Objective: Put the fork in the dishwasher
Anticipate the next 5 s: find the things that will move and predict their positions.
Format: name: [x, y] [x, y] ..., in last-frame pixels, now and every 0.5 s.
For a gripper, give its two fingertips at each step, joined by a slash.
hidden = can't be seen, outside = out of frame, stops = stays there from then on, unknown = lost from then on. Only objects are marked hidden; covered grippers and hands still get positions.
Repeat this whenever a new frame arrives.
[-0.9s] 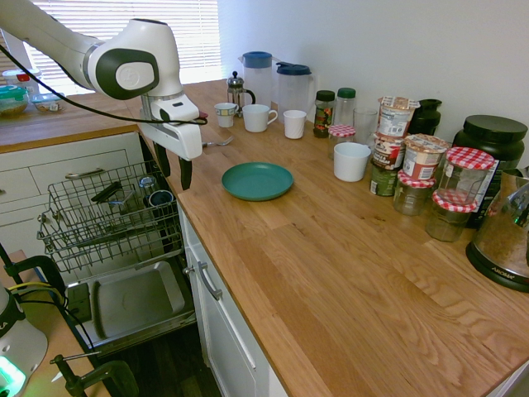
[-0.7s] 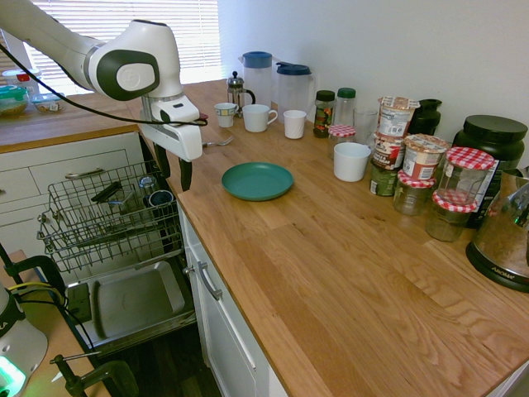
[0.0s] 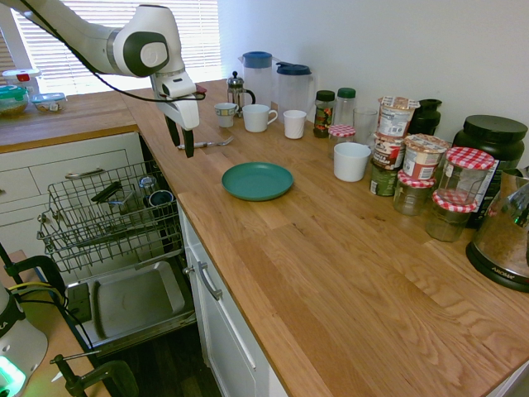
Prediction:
silver fork: [205, 145] [205, 145] [205, 145] [205, 145] [205, 145] [205, 145] [205, 144] [204, 140] [195, 128] [165, 137] [135, 146]
gripper: [191, 156]/[179, 146] [202, 141]/[193, 131] [206, 143]/[201, 133] [206, 146]/[204, 137] [209, 147]/[206, 139] [208, 146]/[205, 138] [207, 144]/[206, 140] [208, 142]/[208, 141] [197, 124]/[197, 123] [170, 128]/[170, 127] [138, 141]/[138, 141]

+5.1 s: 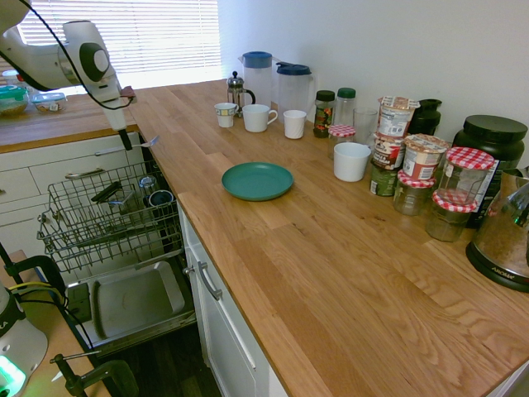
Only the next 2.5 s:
silver fork: [126, 148] [95, 175] [98, 205] [107, 219] [108, 227] [111, 239]
gripper: [124, 148]/[124, 148] [91, 177]/[91, 176] [98, 203]/[98, 203] [108, 219]/[107, 218] stops

